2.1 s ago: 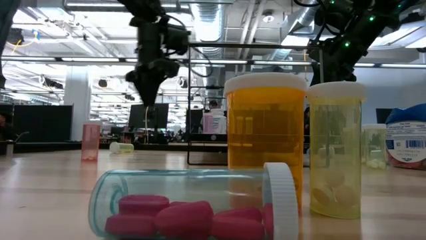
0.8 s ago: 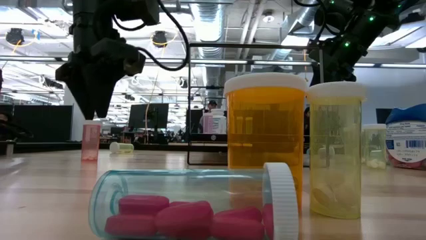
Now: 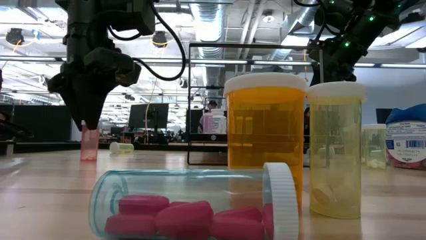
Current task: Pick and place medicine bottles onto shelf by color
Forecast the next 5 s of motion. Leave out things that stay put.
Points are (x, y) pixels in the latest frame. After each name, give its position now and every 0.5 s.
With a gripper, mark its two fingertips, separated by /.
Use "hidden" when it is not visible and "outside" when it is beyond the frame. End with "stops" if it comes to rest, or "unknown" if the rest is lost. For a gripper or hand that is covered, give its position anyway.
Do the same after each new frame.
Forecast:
small pink pill bottle: (90, 141) (131, 125) (172, 109) (201, 109) (219, 112) (225, 115) (223, 116) (224, 121) (226, 123) stops
robot's left gripper: (85, 130)/(90, 129) (125, 110)/(131, 108) (173, 98)/(177, 97) (203, 101)/(207, 100) (219, 105)/(221, 104) (222, 106)/(223, 105) (217, 108)/(218, 107) (222, 118)/(222, 117) (224, 119)/(224, 118) (223, 120)/(224, 120) (222, 117)/(224, 116)

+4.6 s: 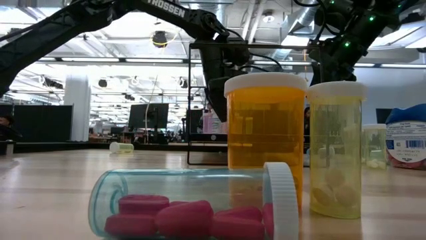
robot's left gripper: (224, 120)/(225, 120) (221, 112)/(222, 111) (217, 65)/(218, 58) (173, 54)/(175, 48) (149, 41)/(152, 34) (144, 31)/(145, 23) (145, 31)/(146, 24) (144, 32)/(146, 25) (142, 36)/(144, 28) (140, 41)/(142, 33) (140, 41)/(142, 33)
robot's right gripper: (306, 98)/(313, 100) (306, 98)/(313, 100) (306, 98)/(313, 100) (306, 99)/(314, 101) (297, 91)/(305, 95) (280, 64)/(289, 78) (272, 27)/(279, 47) (295, 38)/(301, 52) (332, 88)/(341, 92) (344, 104)/(347, 107) (345, 113)/(348, 115)

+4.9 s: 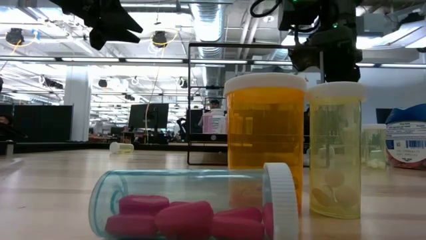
small yellow pill bottle: (360, 145) (360, 145) (360, 145) (360, 145) (360, 145) (356, 140) (335, 120) (291, 112) (264, 120) (255, 122) (251, 124)
robot's right gripper: (345, 112)/(348, 115) (339, 109)/(342, 113) (364, 116)/(351, 118) (365, 133)/(352, 133) (365, 141)/(353, 140) (358, 141)/(353, 140) (319, 103)/(318, 105) (281, 111)/(286, 112) (262, 121)/(266, 121) (252, 122)/(257, 122) (245, 121)/(252, 122)

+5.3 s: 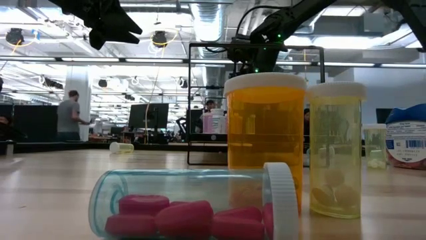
small yellow bottle with white pills: (375, 147) (375, 147) (375, 147) (375, 147) (375, 147) (375, 147) (375, 147) (375, 147) (375, 147) (375, 147) (367, 135)
robot's right gripper: (242, 120)/(250, 121) (248, 89)/(255, 91) (305, 85)/(309, 86) (345, 105)/(351, 107) (370, 89)/(360, 94) (385, 101)/(370, 106) (379, 112)/(363, 116) (379, 122)/(362, 124) (374, 119)/(358, 123) (383, 139)/(366, 139) (378, 138)/(366, 139)

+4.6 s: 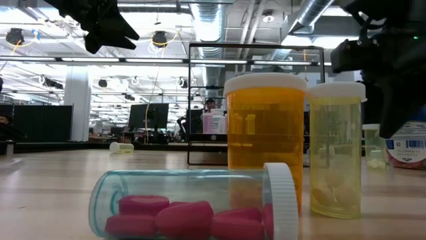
small yellow bottle with white pills: (375, 147) (365, 132) (355, 118) (329, 115) (292, 119) (261, 123) stops
robot's right gripper: (381, 138)/(364, 139) (376, 138)/(366, 139) (378, 117)/(370, 118) (314, 112)/(317, 114) (276, 112)/(281, 113) (258, 119)/(263, 119) (256, 120)/(262, 120) (255, 118)/(262, 118) (271, 88)/(278, 90) (340, 66)/(347, 66) (408, 85)/(421, 87)

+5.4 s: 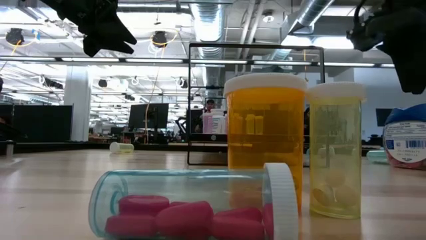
antacid bottle with blue lid: (411, 137) (411, 137) (411, 137) (411, 138) (412, 138) (411, 138) (388, 115) (322, 91) (277, 105) (263, 116) (262, 118)
robot's left gripper: (133, 52)/(136, 44) (133, 52)/(136, 44) (133, 52)/(136, 44) (133, 52)/(136, 44) (133, 52)/(136, 44) (133, 53)/(136, 45) (133, 53)/(136, 45) (130, 56)/(134, 49) (128, 59)/(131, 52) stops
robot's right gripper: (409, 95)/(420, 95) (418, 108)/(423, 105) (413, 107)/(418, 104) (405, 113)/(406, 111) (420, 144)/(423, 140) (414, 144)/(415, 143) (380, 111)/(384, 112) (306, 94)/(314, 96) (274, 109)/(277, 110) (264, 120)/(266, 120) (261, 121)/(262, 120)

